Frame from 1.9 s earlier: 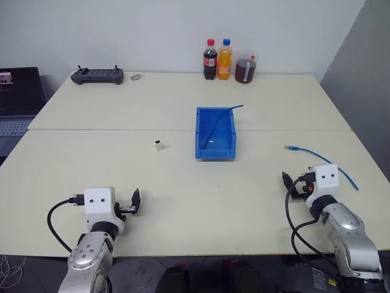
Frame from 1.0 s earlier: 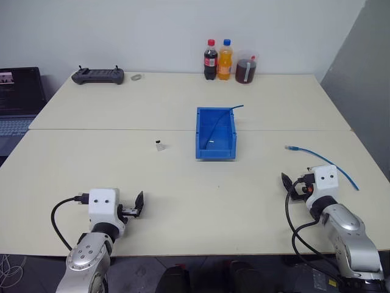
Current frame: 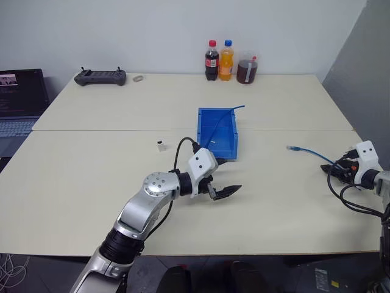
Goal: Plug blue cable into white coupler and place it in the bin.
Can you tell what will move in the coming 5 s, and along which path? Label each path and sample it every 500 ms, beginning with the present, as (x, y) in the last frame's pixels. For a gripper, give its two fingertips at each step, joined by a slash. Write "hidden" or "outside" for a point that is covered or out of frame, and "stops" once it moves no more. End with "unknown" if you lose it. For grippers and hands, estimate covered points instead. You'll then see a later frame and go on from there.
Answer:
blue ethernet cable: (327, 161) (323, 168) (300, 185) (228, 182) (214, 182) (212, 182) (213, 182) (215, 181) (217, 170) (232, 135) (262, 118)
left gripper: (229, 161)/(242, 186) (221, 167)/(234, 192) (198, 194)/(211, 222) (163, 212)/(187, 232) (148, 205)/(173, 221) (162, 183)/(178, 202) (171, 178)/(182, 199) (175, 175)/(181, 191) (179, 174)/(182, 182) (193, 159)/(196, 162) (216, 154)/(217, 157)
right gripper: (321, 166)/(335, 161) (324, 170)/(327, 168) (301, 187)/(303, 184) (232, 184)/(233, 181) (223, 193)/(227, 180) (227, 199)/(233, 178) (230, 194)/(239, 172) (231, 192)/(241, 171) (232, 192)/(242, 172) (234, 185)/(242, 167) (231, 164)/(229, 154)

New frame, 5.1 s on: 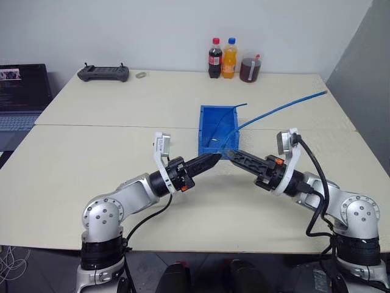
blue ethernet cable: (268, 115) (273, 119) (273, 121) (274, 120) (272, 113) (276, 106) (271, 109) (275, 110) (276, 112) (277, 114) (269, 119)
left gripper: (220, 153)/(222, 156) (223, 157)/(225, 159) (223, 158)/(224, 161) (224, 160)/(225, 162) (216, 168)/(223, 173) (157, 181)/(177, 193) (135, 162)/(165, 162) (148, 145)/(175, 144) (156, 140)/(175, 138) (166, 140)/(177, 139) (172, 154)/(180, 156)
right gripper: (230, 160)/(227, 151) (221, 154)/(220, 151) (221, 156)/(220, 153) (222, 157)/(221, 154) (223, 153)/(222, 150) (225, 148)/(224, 145) (223, 150)/(222, 148) (227, 149)/(227, 147) (228, 152)/(227, 150) (228, 154)/(227, 152) (223, 160)/(223, 157)

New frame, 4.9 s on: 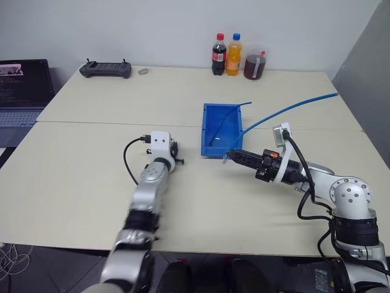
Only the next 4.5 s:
blue ethernet cable: (275, 115) (246, 138) (234, 175) (228, 174) (229, 180) (228, 185) (229, 183) (241, 141) (243, 90) (245, 107)
white coupler: hidden (191, 201) (196, 196) (196, 195) (196, 195) (194, 195) (194, 199) (200, 173) (213, 131) (219, 132)
left gripper: (166, 143)/(176, 142) (196, 201)/(197, 211) (200, 193)/(203, 204) (200, 193)/(203, 203) (200, 193)/(203, 203) (199, 193)/(202, 203) (198, 194)/(201, 207) (190, 181)/(198, 200) (175, 147)/(196, 162) (180, 146)/(202, 158)
right gripper: (227, 154)/(226, 151) (208, 183)/(210, 178) (194, 192)/(196, 185) (193, 189)/(195, 183) (193, 192)/(195, 186) (192, 195)/(194, 189) (192, 195)/(193, 189) (200, 166)/(202, 161) (215, 119)/(216, 116) (218, 114)/(218, 110)

